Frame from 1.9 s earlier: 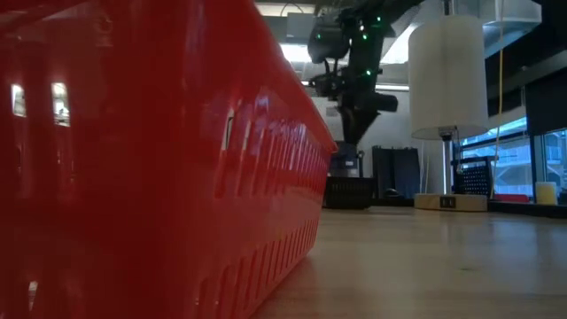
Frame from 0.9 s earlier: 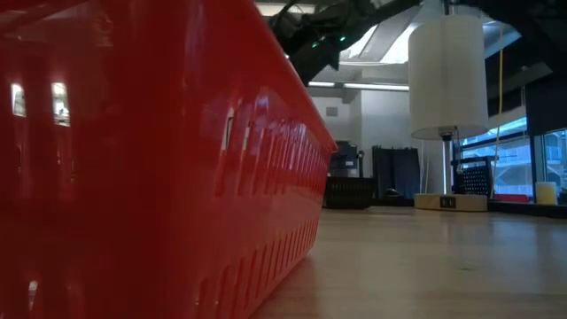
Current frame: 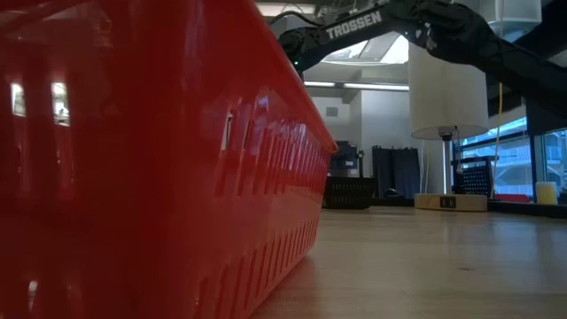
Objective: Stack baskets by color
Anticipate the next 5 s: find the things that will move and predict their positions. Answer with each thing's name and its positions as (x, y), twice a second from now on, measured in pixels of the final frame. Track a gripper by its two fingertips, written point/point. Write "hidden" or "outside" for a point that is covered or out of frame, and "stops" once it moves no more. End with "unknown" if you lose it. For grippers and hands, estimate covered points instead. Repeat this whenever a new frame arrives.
robot's left gripper: (189, 36)/(188, 34) (189, 36)/(188, 34) (189, 36)/(188, 34) (193, 47)/(193, 45) (193, 53)/(194, 51) stops
robot's right gripper: (227, 171)/(228, 170) (234, 175)/(235, 174) (242, 164)/(245, 164) (256, 145)/(264, 149) (254, 147)/(262, 152) (249, 165)/(257, 169) (245, 169)/(254, 173) (244, 175)/(251, 179) (247, 177)/(252, 180) (253, 181)/(254, 181) (269, 188)/(269, 188)

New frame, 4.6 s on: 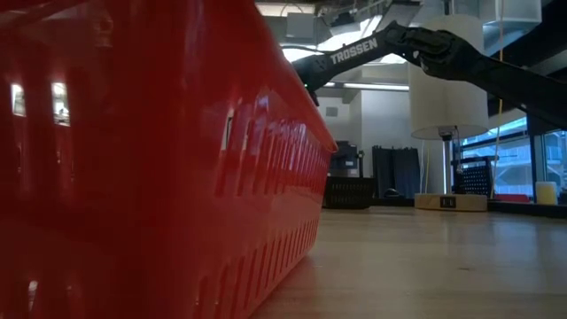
black plastic basket: hidden hidden hidden hidden hidden hidden hidden hidden (322, 131) (329, 104) (338, 131)
robot's right gripper: (255, 182)/(255, 182) (270, 186)/(270, 186) (260, 168)/(262, 170) (248, 164)/(256, 169) (247, 176)/(256, 181) (249, 187)/(258, 191) (266, 187)/(266, 187) (300, 140)/(300, 140) (333, 125)/(333, 125) (342, 92)/(342, 92) (358, 123)/(358, 123)

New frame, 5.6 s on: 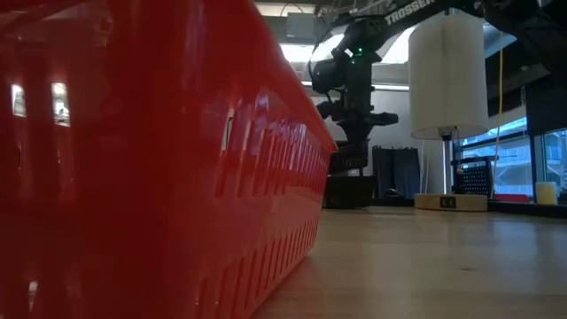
black plastic basket: (336, 158) (333, 165) (330, 169) (327, 173) (327, 174) (326, 176) (326, 182) (325, 188) stops
black plastic basket: (343, 193) (338, 193) (334, 193) (329, 193) stops
robot's left gripper: (193, 64)/(194, 64) (192, 66)/(193, 66) (192, 66)/(193, 66) (192, 66)/(193, 66) (192, 66)/(193, 66) (192, 66)/(193, 66) (192, 66)/(193, 66) (191, 67)/(192, 66) (193, 53)/(192, 50) (199, 7)/(194, 2) outside
robot's right gripper: (355, 155)/(355, 155) (352, 159)/(355, 159) (342, 157)/(345, 158) (338, 156)/(344, 158) (329, 147)/(336, 149) (334, 152)/(340, 153) (338, 170)/(344, 171) (324, 108)/(329, 109) (349, 9)/(349, 15) outside outside

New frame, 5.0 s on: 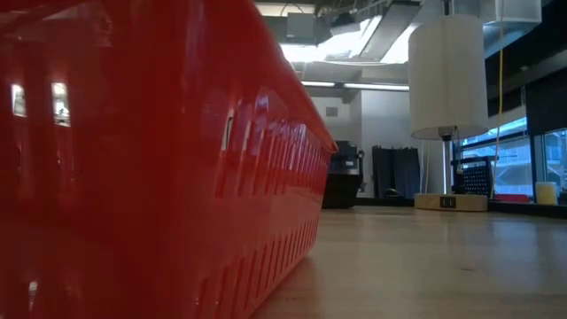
red plastic basket: (149, 159) (149, 159) (149, 159) (149, 159) (149, 159) (156, 156) stops
robot's right gripper: outside outside outside (268, 38)/(273, 62) (254, 141)/(266, 153) (243, 159)/(255, 169) (235, 208)/(240, 210) (223, 159)/(224, 160) (214, 89)/(223, 112) (223, 95)/(233, 121) (216, 113)/(228, 134)

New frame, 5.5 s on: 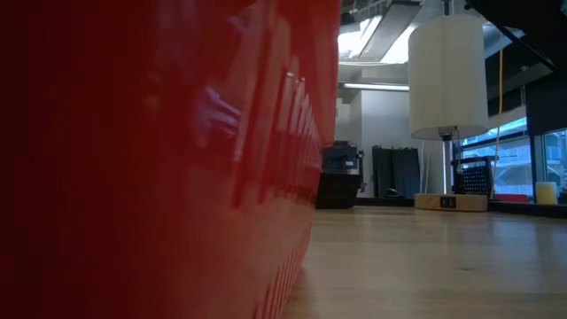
red plastic basket: (159, 155) (207, 99) (248, 63) (265, 101) (270, 130) (274, 159) (276, 180) (276, 186) stops
red plastic basket: hidden hidden (241, 191) (241, 191) (255, 192) (269, 192) (275, 193) stops
robot's left gripper: outside outside outside (167, 4)/(162, 1) (181, 24)/(178, 21) (184, 26)/(182, 24) (186, 25)/(183, 22) (185, 25)/(183, 22) (180, 17)/(177, 14) (181, 17)/(177, 14) (184, 13)/(180, 10)
robot's right gripper: (209, 153)/(223, 172) (217, 193)/(219, 195) (260, 107)/(260, 107) (263, 128)/(263, 128) (250, 137)/(250, 137) (263, 162)/(263, 162) (264, 158)/(263, 159) (303, 87)/(302, 91) (379, 18)/(378, 23) (544, 24)/(544, 29) outside

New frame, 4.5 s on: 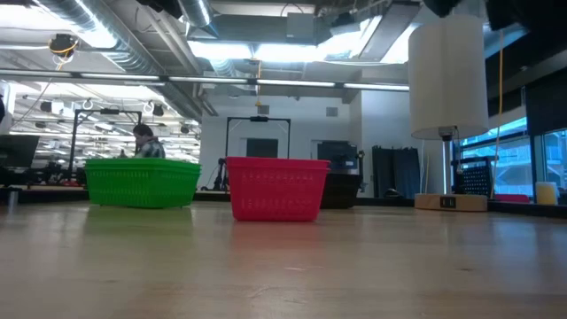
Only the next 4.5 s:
robot's left gripper: (181, 17)/(177, 14) (184, 13)/(180, 10) (185, 13)/(181, 9) (185, 13)/(181, 9) (185, 13)/(181, 10) (185, 13)/(181, 10) (190, 7)/(187, 4) (192, 6)/(188, 2) (199, 2)/outside (200, 5)/(197, 2)
robot's right gripper: (544, 24)/(544, 29) outside outside outside outside outside outside outside outside outside

